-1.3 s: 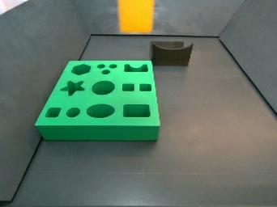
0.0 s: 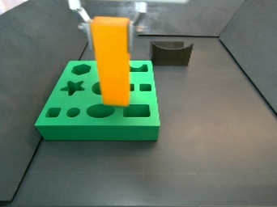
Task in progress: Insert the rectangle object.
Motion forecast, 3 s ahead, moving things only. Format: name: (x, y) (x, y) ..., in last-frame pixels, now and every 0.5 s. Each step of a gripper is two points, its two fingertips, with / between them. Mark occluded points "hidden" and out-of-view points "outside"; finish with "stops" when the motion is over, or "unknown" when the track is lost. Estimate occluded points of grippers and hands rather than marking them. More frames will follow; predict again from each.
orange rectangular block: (113, 61) (133, 69) (143, 71) (138, 72) (136, 78) (137, 90) (138, 97)
robot gripper: (92, 49)/(130, 52) (114, 59)/(152, 62) (124, 62)/(163, 64) (119, 63)/(158, 65) (117, 70)/(155, 72) (119, 84)/(155, 85) (120, 92)/(155, 93)

